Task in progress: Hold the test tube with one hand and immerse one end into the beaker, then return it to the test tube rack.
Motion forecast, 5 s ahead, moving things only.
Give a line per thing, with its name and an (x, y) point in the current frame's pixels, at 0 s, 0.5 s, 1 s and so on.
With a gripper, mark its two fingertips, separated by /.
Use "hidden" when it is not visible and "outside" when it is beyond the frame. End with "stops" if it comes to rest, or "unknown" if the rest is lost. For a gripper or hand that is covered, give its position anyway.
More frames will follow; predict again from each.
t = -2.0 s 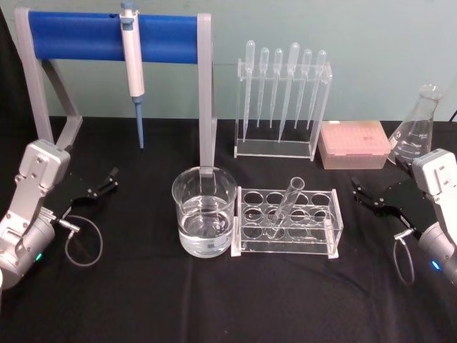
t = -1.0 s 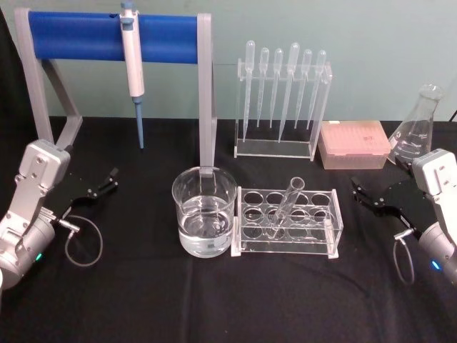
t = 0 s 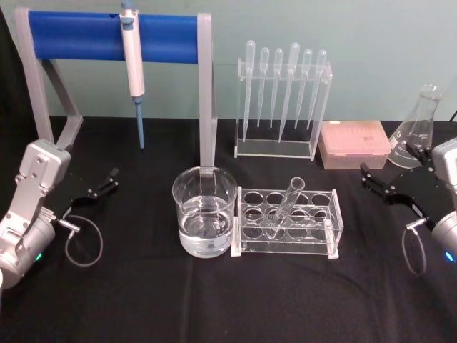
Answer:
glass test tube: (285, 208) (285, 208) (285, 208) (285, 208) (285, 208) (285, 208) (285, 208) (284, 208) (283, 209) (285, 202) (289, 184)
robot's right gripper: (364, 170)/(407, 148) (360, 174)/(403, 148) (321, 221)/(355, 185) (295, 220)/(325, 185) (275, 213)/(304, 178) (262, 216)/(292, 181) (261, 215)/(292, 180) (266, 207)/(286, 185) (274, 201)/(282, 192) (275, 198)/(283, 189) (281, 173)/(288, 164)

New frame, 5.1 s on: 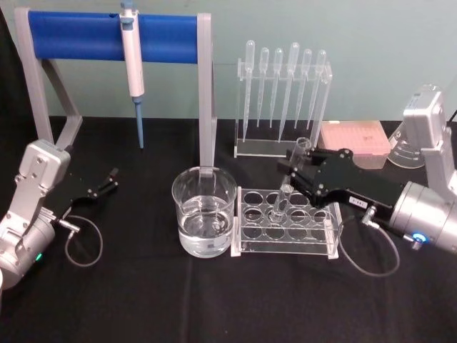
glass test tube: (290, 180) (293, 163) (296, 153) stops
robot's right gripper: (282, 167)/(289, 158) (285, 149)/(291, 140) (287, 139)/(293, 130) stops

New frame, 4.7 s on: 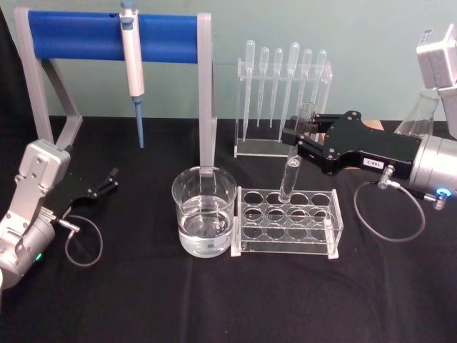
glass test tube: (296, 152) (296, 152) (296, 152) (296, 152) (296, 152) (296, 152) (296, 152) (296, 152) (289, 141) (261, 123) (228, 117)
robot's right gripper: (287, 139)/(293, 129) (287, 139)/(293, 129) (287, 139)/(293, 129) (287, 139)/(293, 129) (287, 139)/(293, 129) (287, 139)/(293, 129) (287, 139)/(293, 129) (287, 139)/(293, 129) (284, 132)/(290, 123) (249, 103)/(254, 94) (215, 100)/(220, 91)

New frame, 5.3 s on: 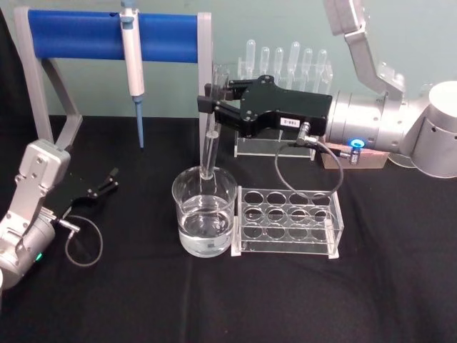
glass test tube: (214, 121) (213, 138) (211, 155) (207, 172) (208, 182) (209, 189) stops
robot's right gripper: (202, 108)/(208, 99) (202, 123)/(207, 114) (200, 141)/(205, 132) (195, 160)/(200, 150) (196, 175)/(201, 166) (198, 180)/(202, 171) stops

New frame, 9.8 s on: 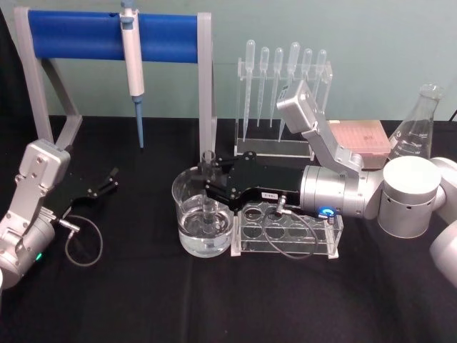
glass test tube: (208, 193) (208, 189) (208, 163) (214, 132) (253, 141) (272, 156) (292, 171) (297, 179) (293, 179) (286, 188) (284, 194)
robot's right gripper: (197, 184)/(201, 174) (196, 179)/(201, 169) (195, 151)/(201, 141) (200, 121)/(206, 110) (240, 130)/(246, 118) (277, 155)/(284, 144) (290, 162)/(297, 152) (289, 167)/(296, 158) (284, 167)/(291, 157) (277, 177)/(284, 168) (275, 184)/(282, 175)

